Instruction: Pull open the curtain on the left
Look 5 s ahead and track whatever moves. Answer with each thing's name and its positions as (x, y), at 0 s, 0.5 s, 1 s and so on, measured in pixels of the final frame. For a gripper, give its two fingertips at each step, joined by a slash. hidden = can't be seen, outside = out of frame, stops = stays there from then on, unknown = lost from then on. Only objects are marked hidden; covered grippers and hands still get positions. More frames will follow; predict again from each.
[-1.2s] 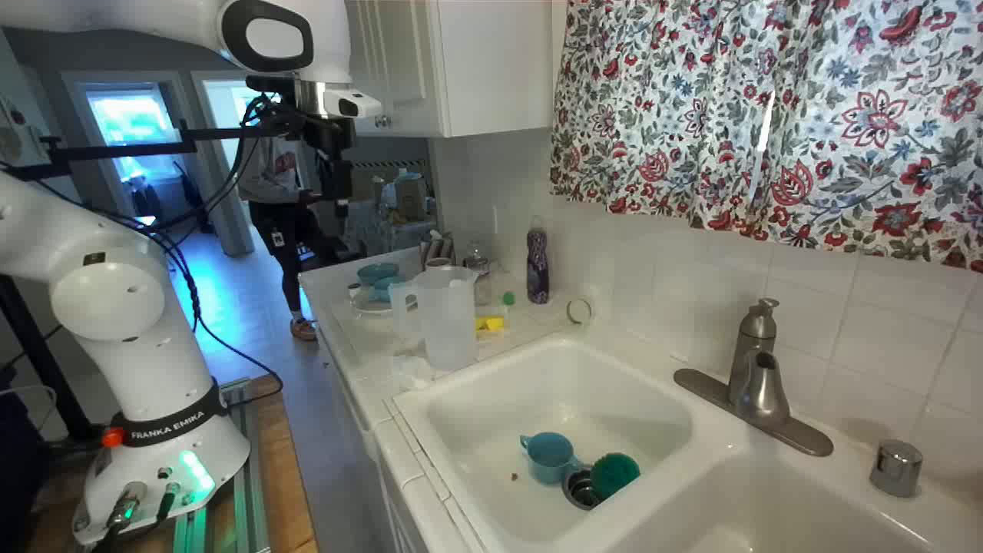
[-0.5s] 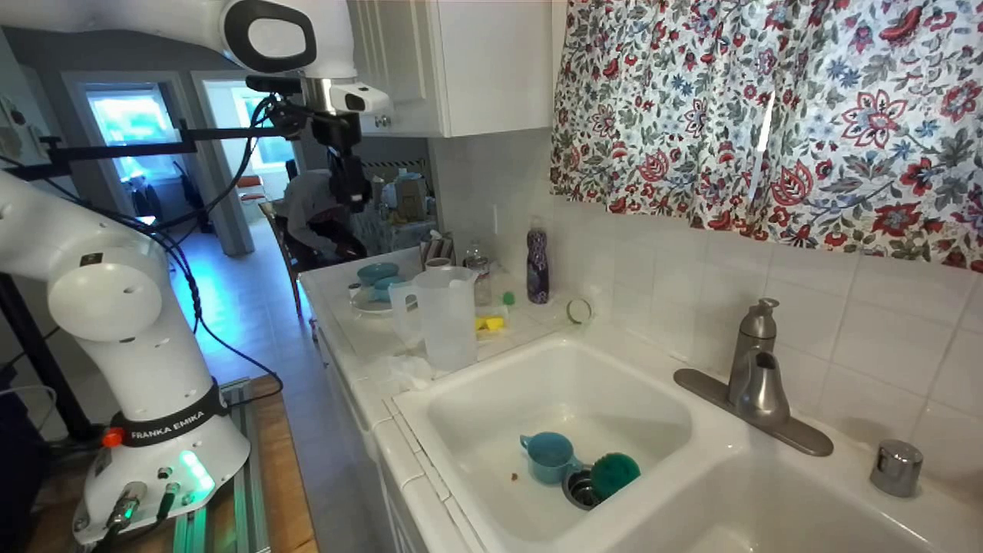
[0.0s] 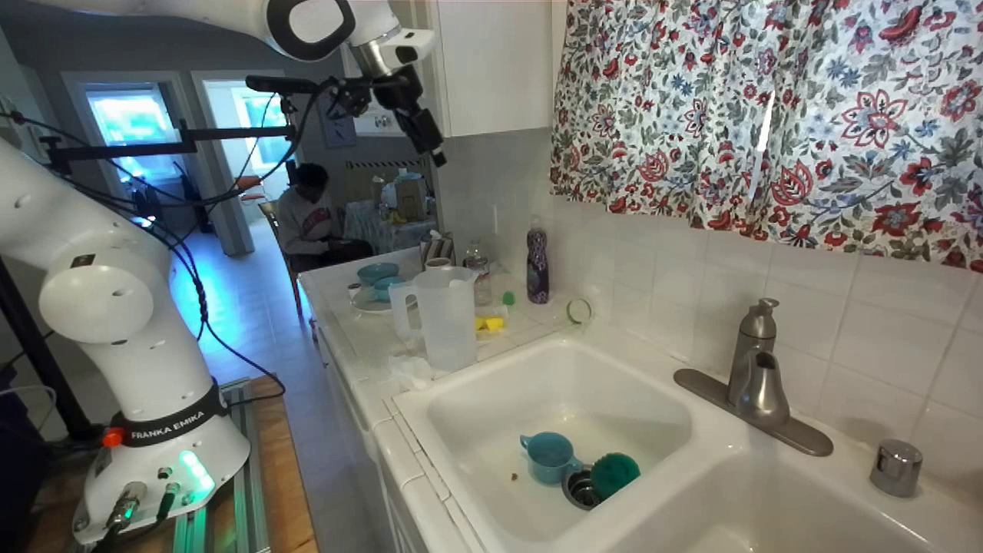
gripper: (441, 165)/(424, 154) (537, 111)/(512, 111) (603, 81)/(570, 86) (611, 82)/(578, 86) (662, 46)/(621, 59) (708, 24)/(662, 41) outside/(695, 8) (755, 2)/(726, 12) outside (732, 1)/(729, 2) (712, 6)/(710, 7)

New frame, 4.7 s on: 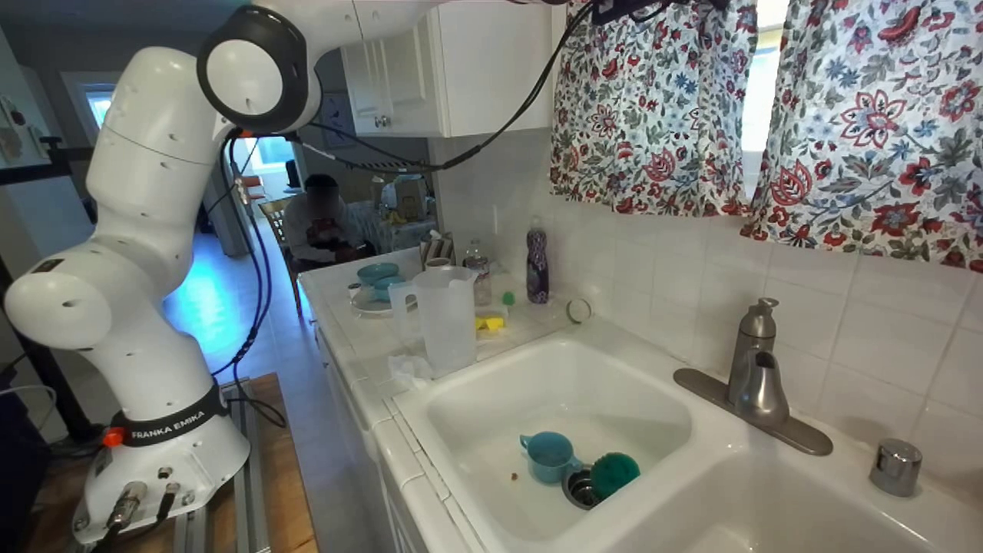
floral curtain: (653, 104) (646, 104) (638, 104) (617, 101) (593, 98) (577, 97) (578, 98) (606, 101) (616, 101) stops
gripper: (724, 3)/(722, 4) (701, 9)/(699, 10) (675, 21)/(672, 22) (640, 37)/(639, 38) (606, 37)/(605, 38) (582, 45)/(581, 45) (577, 56)/(568, 61) (597, 47)/(570, 69) (542, 63)/(511, 92) (492, 79)/(465, 103) (488, 85)/(461, 105)

